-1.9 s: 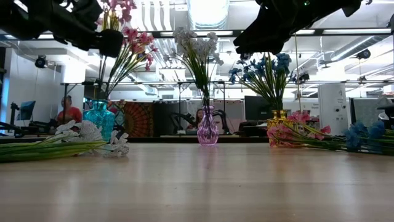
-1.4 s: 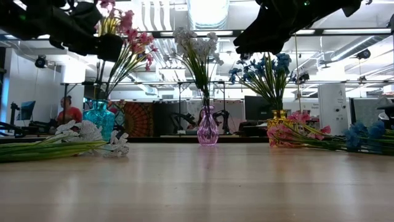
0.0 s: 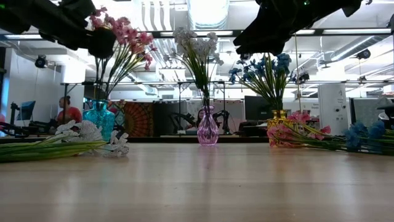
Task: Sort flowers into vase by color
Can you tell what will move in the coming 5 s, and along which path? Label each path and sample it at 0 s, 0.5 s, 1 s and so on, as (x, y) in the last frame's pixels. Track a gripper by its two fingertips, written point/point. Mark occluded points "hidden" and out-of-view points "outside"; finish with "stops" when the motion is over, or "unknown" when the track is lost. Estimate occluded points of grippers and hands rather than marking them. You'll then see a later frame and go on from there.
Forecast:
blue flower bunch: (377, 140) (377, 140) (377, 140) (377, 140) (377, 140) (377, 140) (377, 140) (378, 139) (374, 134) (332, 87) (281, 30)
robot's left gripper: (94, 47)/(112, 52) (96, 41)/(113, 46) (97, 39)/(113, 43) (97, 37)/(110, 43) (92, 22)/(100, 25) outside outside outside outside outside outside
robot's right gripper: (234, 44)/(236, 51) (256, 65)/(260, 72) (321, 66)/(324, 78) (376, 81)/(378, 87) outside outside outside outside outside outside (300, 31)/(300, 33)

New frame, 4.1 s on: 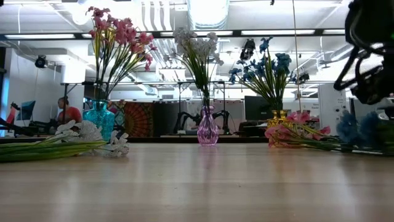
blue flower bunch: (373, 133) (322, 76) (271, 19) (269, 19) (279, 34) (279, 48) (279, 56) (279, 63) (281, 74) (284, 75) (285, 75)
robot's right gripper: outside outside (269, 14)/(269, 15) (239, 22)/(240, 22) (276, 39)/(277, 39) (275, 47)/(276, 47) (275, 54)/(276, 54) (275, 58)/(277, 58) (276, 65)/(285, 66) (288, 68)/(298, 68) (301, 70)/(310, 72)

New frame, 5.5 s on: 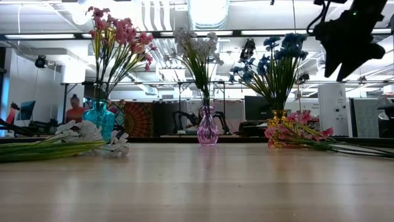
large white flower bunch: (60, 145) (60, 145) (60, 145) (60, 145) (60, 145) (61, 145) (75, 104) (92, 53) (90, 19) (109, 5) (141, 7)
robot's left gripper: outside (125, 6)/outside (41, 81)/(13, 58) outside outside outside outside (23, 87)/(23, 87) outside outside outside
robot's right gripper: (327, 77)/(337, 80) (341, 75)/(349, 80) (339, 78)/(345, 86) (359, 82)/(364, 90) (365, 80)/(368, 89) (363, 80)/(367, 89) (366, 79)/(368, 88) (375, 73)/(374, 84) (311, 23)/(302, 41) outside/(253, 11) outside/(218, 1)

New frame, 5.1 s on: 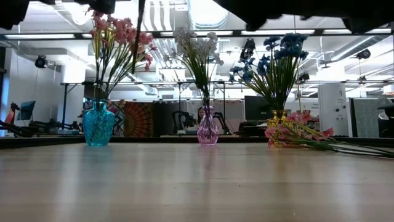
large white flower bunch: (142, 7) (159, 11) (171, 9) (172, 9) (194, 9) (230, 7) (234, 18) (226, 30) (226, 31) (227, 33) (226, 36)
robot's left gripper: outside outside outside outside (160, 15)/(168, 5) (155, 4)/outside outside (127, 16)/(128, 19) (121, 29)/(122, 33) stops
robot's right gripper: outside outside outside outside outside outside (229, 17)/(230, 18) (222, 35)/(222, 35) (222, 36)/(223, 36) (222, 37)/(222, 37) (222, 40)/(223, 41)

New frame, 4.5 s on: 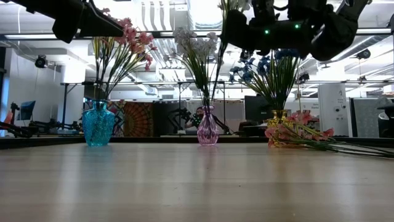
large white flower bunch: (227, 33) (226, 36) (226, 40) (225, 44) (225, 46) (225, 48) (228, 50) (231, 51) (223, 52) (215, 54) (214, 55)
robot's right gripper: (222, 37)/(222, 37) (222, 40)/(223, 41) (220, 42)/(221, 43) (220, 45)/(221, 45) (220, 47)/(220, 47) (220, 49)/(220, 49) (218, 48)/(221, 49) (215, 53)/(223, 56) (207, 55)/(216, 57) (202, 61)/(212, 63) (200, 64)/(213, 65)

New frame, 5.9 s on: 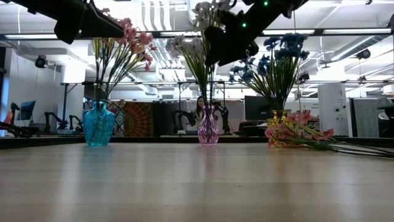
robot's left gripper: (122, 30)/(123, 34) (122, 30)/(123, 34) (122, 30)/(123, 34) (122, 30)/(123, 34) (122, 30)/(123, 34) (122, 29)/(123, 33) (123, 23)/(125, 27) (134, 7)/(135, 4) (166, 27)/(177, 24) (195, 57)/(207, 58) (207, 58)/(218, 59)
robot's right gripper: (207, 65)/(218, 65) (210, 59)/(219, 59) (211, 60)/(218, 60) (208, 67)/(217, 66) (212, 60)/(223, 61) (218, 51)/(228, 52) (222, 49)/(231, 51) (223, 50)/(231, 49) (222, 49)/(228, 47) stops

